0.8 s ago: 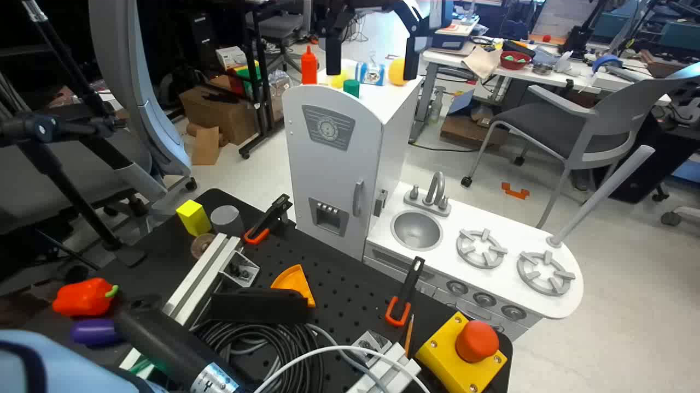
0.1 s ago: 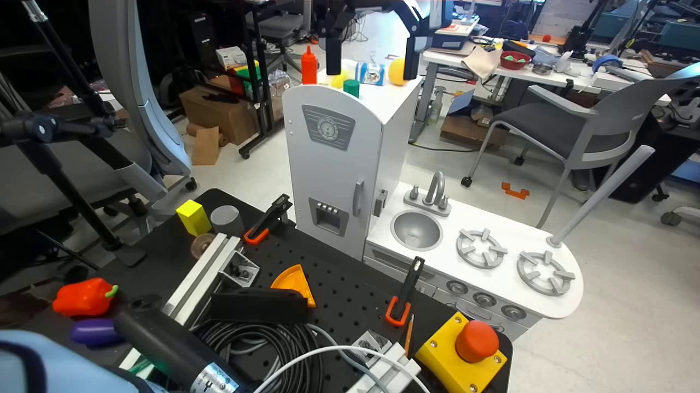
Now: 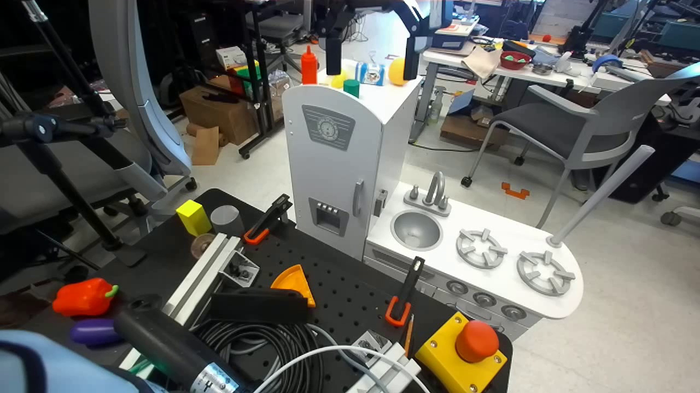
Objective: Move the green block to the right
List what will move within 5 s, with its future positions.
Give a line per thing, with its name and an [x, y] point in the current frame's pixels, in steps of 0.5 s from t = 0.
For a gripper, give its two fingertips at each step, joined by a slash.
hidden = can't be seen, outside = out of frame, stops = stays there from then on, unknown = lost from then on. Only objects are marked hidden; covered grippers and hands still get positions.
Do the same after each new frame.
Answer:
green cylindrical block: [351, 88] [351, 88] [351, 88] [351, 88] [351, 88] [351, 88] [351, 88] [350, 87] [364, 86] [386, 85] [397, 86]
gripper: [408, 76]/[340, 73] [408, 77]/[341, 74] [394, 85]/[340, 68] [376, 78]/[346, 55] [374, 71]/[353, 50] [370, 79]/[353, 59] [361, 93]/[346, 74] [352, 99]/[342, 86] [362, 97]/[356, 88] [390, 96]/[384, 88] [400, 96]/[396, 88]

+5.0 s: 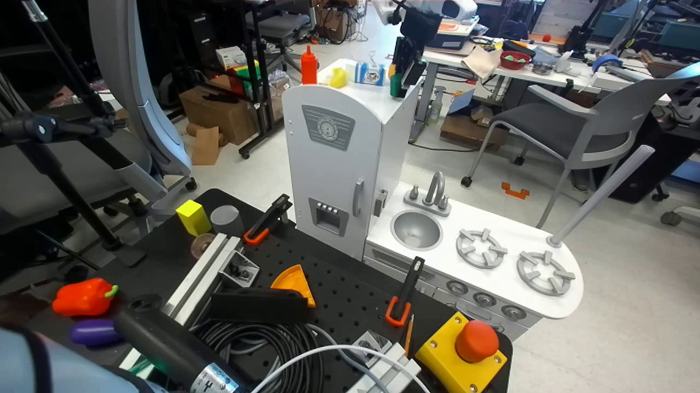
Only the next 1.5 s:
gripper: [400, 96]/[396, 88] [398, 94]/[395, 86] [397, 96]/[391, 80] [391, 95]/[381, 77]

